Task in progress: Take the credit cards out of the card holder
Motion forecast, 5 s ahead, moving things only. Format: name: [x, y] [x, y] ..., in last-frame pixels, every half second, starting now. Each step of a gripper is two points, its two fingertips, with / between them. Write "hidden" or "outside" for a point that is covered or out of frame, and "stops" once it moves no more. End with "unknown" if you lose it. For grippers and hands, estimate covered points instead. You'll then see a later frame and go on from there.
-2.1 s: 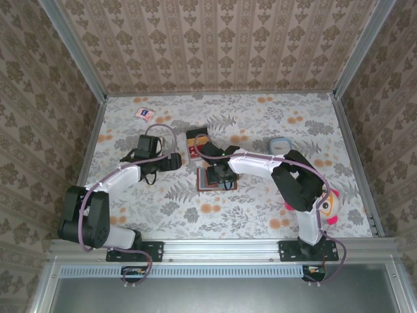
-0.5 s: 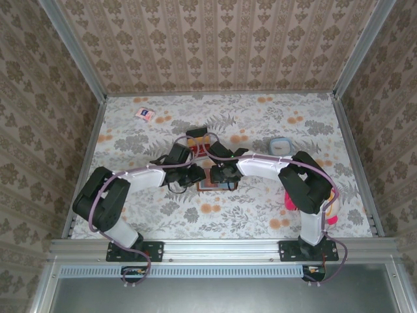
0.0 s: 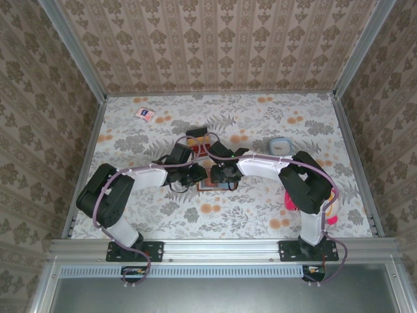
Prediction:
brown card holder: [218, 179] [218, 179] [209, 181] [208, 182] stops
red credit card: [210, 177] [210, 177] [202, 179] [202, 180] [202, 181] [205, 181] [207, 181] [212, 181] stops
robot's left gripper: [203, 179]/[206, 177] [204, 178]/[204, 178] [195, 178]/[195, 178] [193, 178]/[197, 177] [196, 176]/[202, 174] [202, 177]/[207, 175] [204, 177]/[209, 175] [201, 178]/[209, 175] [200, 177]/[205, 174] [202, 179]/[207, 177] [204, 181]/[208, 179]
robot's right gripper: [216, 179]/[228, 178] [216, 178]/[227, 178] [211, 168]/[223, 169] [214, 163]/[230, 165] [217, 163]/[234, 165] [213, 169]/[225, 172] [211, 167]/[221, 171] [222, 168]/[231, 170] [213, 172]/[218, 172] [214, 176]/[220, 177] [214, 179]/[220, 180]

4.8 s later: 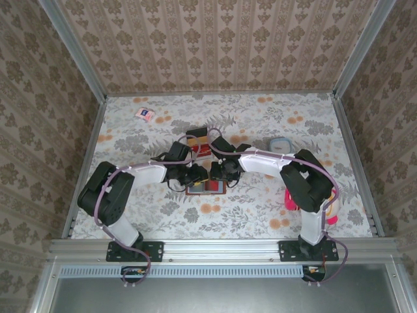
robot's left gripper: [202, 181]/[207, 179] [205, 181]/[208, 180] [206, 180]/[206, 179] [204, 180]/[204, 180] [201, 180]/[202, 180] [198, 180]/[199, 179] [198, 179]/[199, 179] [200, 180]/[202, 178] [202, 184]/[204, 182] stops

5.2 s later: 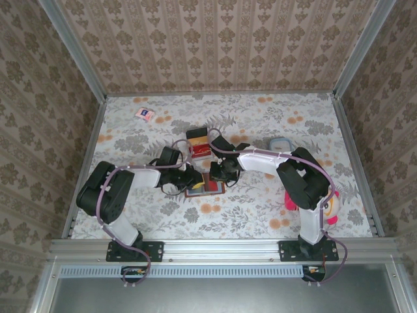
red credit card: [210, 182] [205, 182] [197, 182] [190, 166] [199, 150] [197, 144] [196, 139] [196, 139] [196, 133] [197, 139] [198, 145]
robot's left gripper: [203, 183]/[204, 182] [202, 183]/[202, 183] [190, 182]/[191, 182] [184, 168]/[184, 168] [191, 152]/[191, 152] [190, 144]/[191, 143] [190, 140]/[190, 139] [188, 139]/[188, 139] [194, 132]/[194, 132] [199, 139]/[199, 139] [198, 146]/[198, 146]
robot's right gripper: [213, 180]/[218, 181] [213, 180]/[218, 181] [211, 179]/[217, 180] [200, 163]/[211, 167] [199, 147]/[203, 152] [196, 142]/[197, 142] [195, 139]/[195, 140] [203, 142]/[209, 151] [226, 140]/[242, 147] [233, 146]/[250, 153] [238, 148]/[255, 156]

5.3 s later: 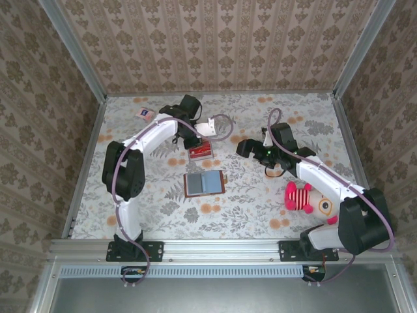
black credit card: [194, 184] [194, 184] [194, 184] [194, 184] [197, 182] [200, 180] stops
robot's left gripper: [199, 143]/[199, 145] [192, 128]/[199, 141] [136, 131]/[161, 135] [112, 154]/[136, 144] [116, 159]/[137, 148] [150, 164]/[163, 155] [180, 175]/[187, 170] [192, 178]/[197, 175] [197, 184]/[201, 182] [199, 184]/[203, 182] [201, 183]/[205, 181]
robot's right gripper: [238, 150]/[256, 158] [234, 155]/[251, 161] [194, 174]/[209, 173] [195, 183]/[213, 176] [203, 181]/[219, 174] [207, 180]/[221, 174] [209, 179]/[221, 174] [210, 178]/[221, 174] [211, 177]/[221, 174] [210, 176]/[220, 174] [208, 174]/[219, 174]

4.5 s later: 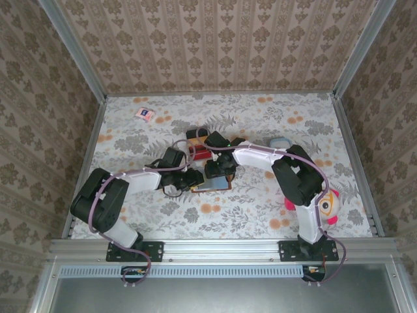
robot's left gripper: [199, 184]/[203, 182] [201, 183]/[205, 181] [213, 175]/[218, 173] [216, 175]/[222, 173] [215, 178]/[221, 176] [189, 165]/[193, 163] [188, 175]/[189, 174] [192, 178]/[193, 178] [194, 178]/[194, 178] stops
robot's right gripper: [210, 176]/[219, 174] [208, 174]/[219, 174] [218, 156]/[236, 159] [234, 153]/[253, 158] [233, 155]/[252, 159] [207, 167]/[218, 169] [205, 177]/[209, 178] stops

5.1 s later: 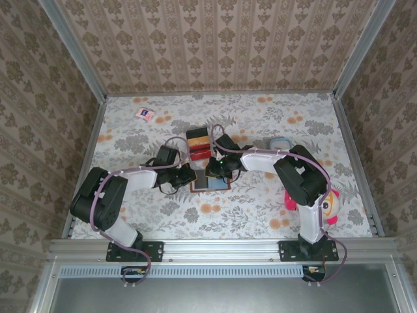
robot's right gripper: [207, 175]/[208, 176] [210, 176]/[211, 176] [210, 177]/[212, 177] [210, 177]/[213, 178] [210, 181]/[213, 182] [209, 181]/[212, 182] [208, 181]/[211, 182] [208, 181]/[209, 182] [210, 180]/[210, 180] [214, 181]/[214, 181] [213, 181]/[215, 181]

